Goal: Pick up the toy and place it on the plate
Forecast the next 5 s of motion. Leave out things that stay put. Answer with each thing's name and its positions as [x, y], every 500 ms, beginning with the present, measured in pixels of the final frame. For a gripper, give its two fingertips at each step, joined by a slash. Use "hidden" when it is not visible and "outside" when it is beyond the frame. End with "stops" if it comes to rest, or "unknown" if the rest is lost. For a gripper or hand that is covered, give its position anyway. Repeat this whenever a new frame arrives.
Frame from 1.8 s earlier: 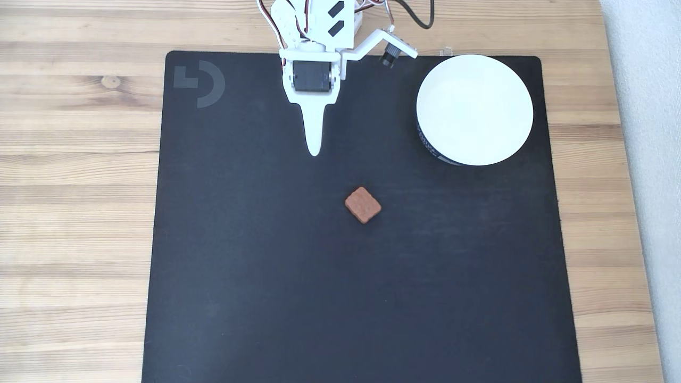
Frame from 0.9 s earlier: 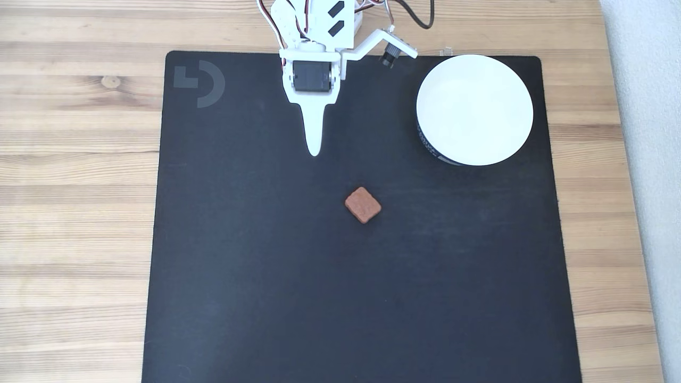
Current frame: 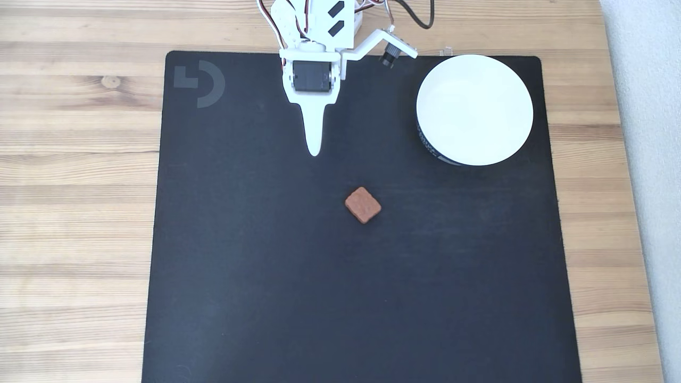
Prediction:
gripper: [315, 155]/[315, 155] [315, 155]/[315, 155] [315, 155]/[315, 155] [315, 155]/[315, 155] [315, 155]/[315, 155] [315, 149]/[315, 149] [345, 171]/[345, 171] [388, 220]/[388, 220] [384, 201]/[384, 202] [374, 183]/[374, 183] [363, 186]/[363, 186]

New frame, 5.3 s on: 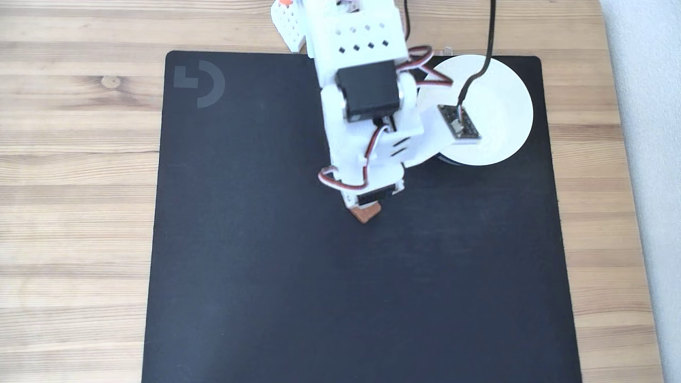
gripper: [360, 194]/[360, 195] [357, 193]/[357, 193] [357, 194]/[357, 194] [357, 194]/[362, 201] [351, 179]/[376, 217] [351, 179]/[376, 217] [348, 178]/[370, 214] [348, 181]/[369, 215] [347, 181]/[369, 216] [351, 196]/[358, 207] [354, 201]/[360, 214]

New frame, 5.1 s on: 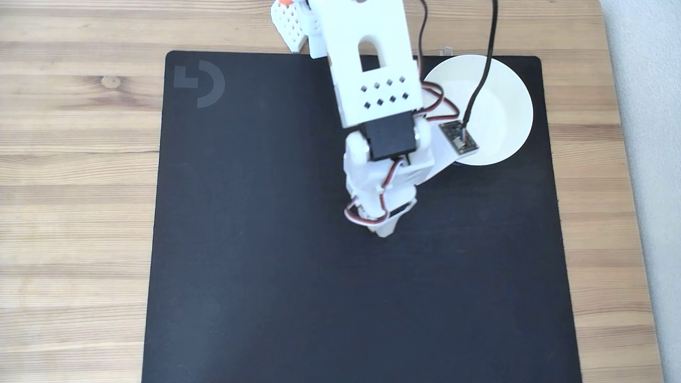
brown square toy: hidden [433, 193] [480, 139] [468, 137] [456, 134] [445, 131] [488, 131] stops
gripper: [368, 204]/[375, 217] [444, 193]/[452, 206] [485, 135]/[487, 146] [462, 101]/[461, 111] [460, 99]/[458, 110] [462, 97]/[458, 118] [468, 97]/[465, 118] [461, 135]/[460, 136] [321, 162]/[320, 162] [300, 168]/[300, 168] [303, 155]/[303, 155]

